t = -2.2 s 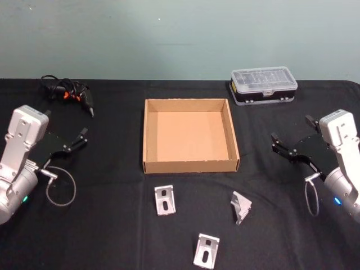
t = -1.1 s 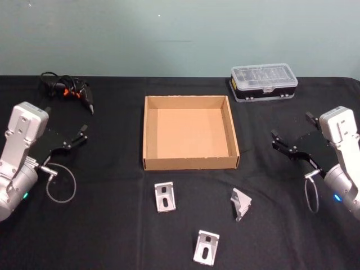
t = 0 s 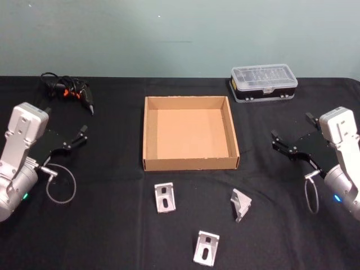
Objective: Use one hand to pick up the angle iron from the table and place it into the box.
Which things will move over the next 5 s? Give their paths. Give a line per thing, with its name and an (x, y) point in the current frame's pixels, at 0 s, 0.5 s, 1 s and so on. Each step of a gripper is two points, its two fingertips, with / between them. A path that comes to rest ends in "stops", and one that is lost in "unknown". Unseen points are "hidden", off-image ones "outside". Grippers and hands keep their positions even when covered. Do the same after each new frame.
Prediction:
silver angle bracket: (241, 205) (241, 205) (241, 205) (241, 205) (241, 205) (241, 205) (241, 205) (240, 206) (240, 206) (238, 197) (233, 172)
robot's right gripper: (275, 134)/(307, 117) (281, 138)/(314, 120) (275, 154)/(303, 133) (256, 190)/(280, 165) (249, 214)/(269, 186) (244, 222)/(263, 193) (239, 222)/(258, 194) (237, 226)/(256, 197) (237, 223)/(254, 199) (240, 218)/(250, 204) (242, 205)/(253, 191)

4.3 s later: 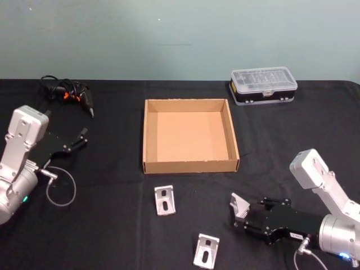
silver angle bracket: (240, 207) (235, 182) (230, 156) (224, 142) (219, 135) (213, 128) (213, 132) (213, 136) stops
robot's right gripper: (240, 219)/(251, 203) (241, 216)/(251, 202) (238, 178)/(249, 164) (216, 143)/(228, 130) (214, 135)/(225, 123) (211, 137)/(221, 126) (209, 140)/(221, 128) (208, 140)/(229, 119) (215, 132)/(237, 107) (212, 163)/(229, 129) (202, 213)/(216, 176)

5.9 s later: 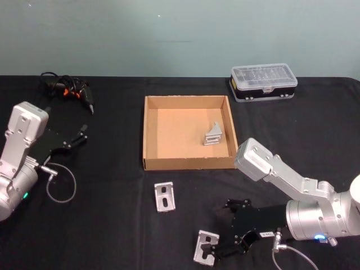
silver angle bracket: (206, 249) (206, 249) (206, 249) (206, 249) (206, 215) (205, 181) (204, 141) (195, 133) (186, 137) (186, 140) (185, 143)
robot's right gripper: (206, 250)/(217, 213) (203, 254)/(214, 218) (200, 250)/(208, 222) (205, 243)/(208, 232) (208, 235)/(209, 232) (211, 175)/(212, 172) (210, 132)/(212, 130) (200, 125)/(201, 123) (189, 130)/(191, 127) (188, 133)/(190, 130) (191, 131)/(202, 117)

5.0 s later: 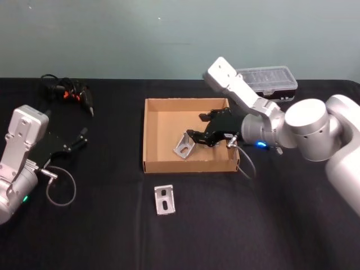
silver angle bracket: (165, 198) (165, 198) (165, 198) (165, 198) (165, 198) (165, 198) (165, 198) (165, 198) (165, 201) (166, 194) (172, 163)
robot's right gripper: (191, 131)/(202, 117) (196, 133)/(213, 105) (184, 156)/(192, 122) (175, 176)/(178, 141) (169, 194)/(169, 159) (166, 205)/(165, 170) (163, 209)/(162, 174) (162, 204)/(161, 179) (163, 197)/(163, 188) (164, 193)/(164, 190) (176, 147)/(177, 144)

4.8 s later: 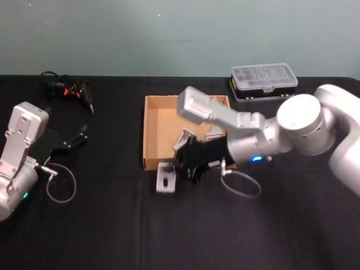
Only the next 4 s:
silver angle bracket: (166, 178) (180, 142) (192, 113) (192, 113) (194, 121) (194, 126) stops
robot's right gripper: (167, 170)/(167, 167) (191, 121)/(192, 119) (196, 105)/(198, 103) (197, 105)/(198, 103) (198, 114)/(200, 112) (196, 119)/(201, 113) (195, 112)/(211, 95) (204, 107)/(228, 84) (225, 112)/(251, 87)

